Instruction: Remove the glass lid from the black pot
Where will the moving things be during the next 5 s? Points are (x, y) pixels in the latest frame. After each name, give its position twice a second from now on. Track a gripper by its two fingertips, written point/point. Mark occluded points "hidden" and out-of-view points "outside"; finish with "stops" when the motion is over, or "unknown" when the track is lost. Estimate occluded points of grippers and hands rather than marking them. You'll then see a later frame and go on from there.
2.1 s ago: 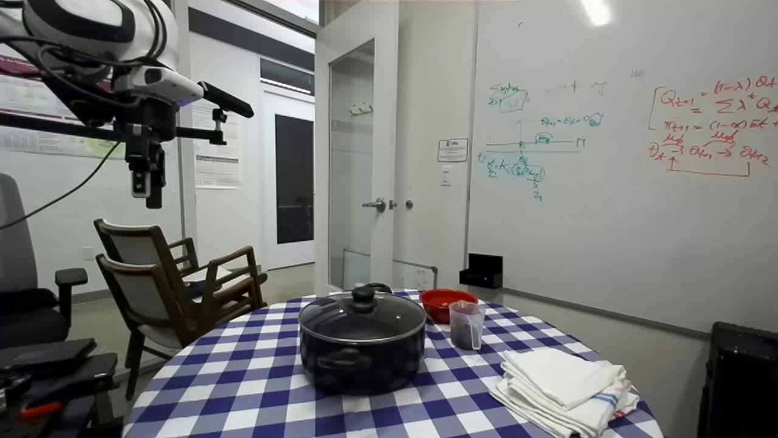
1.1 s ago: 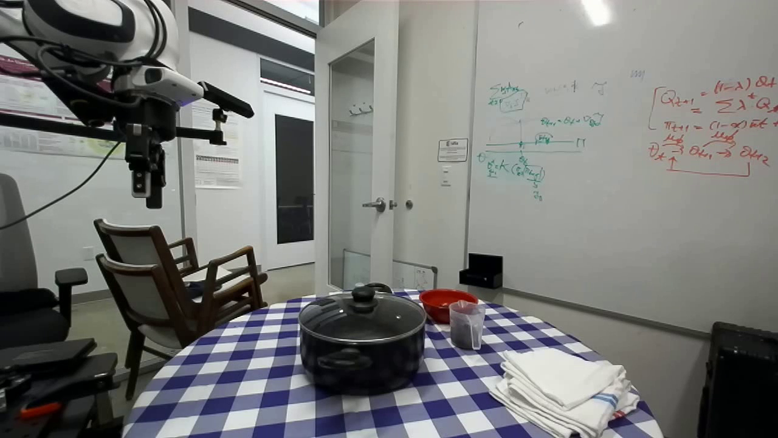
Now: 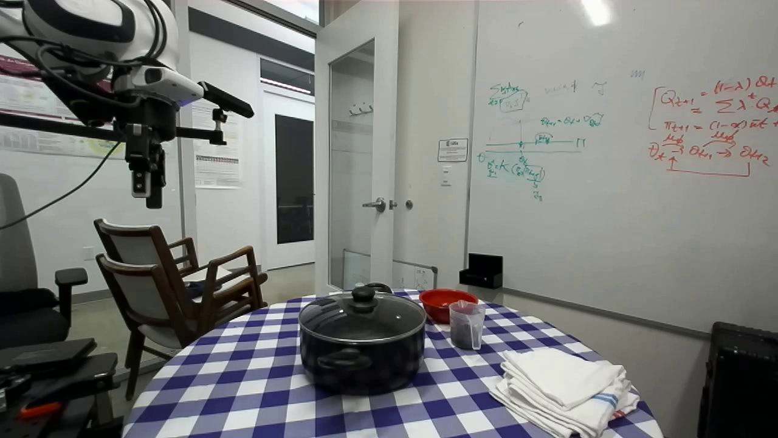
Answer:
gripper: (144, 196)/(157, 207) (144, 196)/(157, 207) (178, 207)/(186, 217) (256, 209)/(261, 211) (331, 216)/(333, 214) (377, 248)/(377, 242) (375, 273)/(375, 267) (368, 289)/(368, 281) (362, 300)/(361, 290) stops

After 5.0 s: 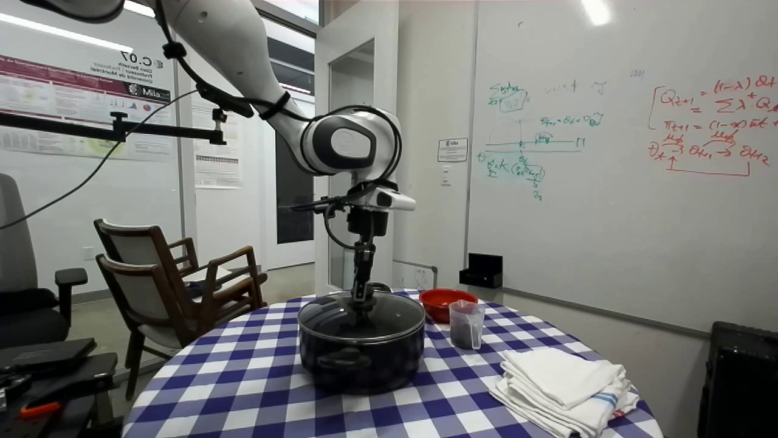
glass lid with black knob: (362, 314) (326, 254) (277, 214) (227, 259) (205, 302) (197, 343) (197, 375) (200, 404) (208, 422) (227, 415) (229, 415)
gripper: (359, 301)/(358, 295) (333, 240)/(327, 237) (282, 198)/(278, 198) (225, 238)/(227, 237) (208, 279)/(214, 274) (205, 321)/(214, 313) (207, 350)/(217, 339) (208, 387)/(222, 373) (205, 403)/(220, 388) (225, 398)/(239, 383) (205, 395)/(231, 370)

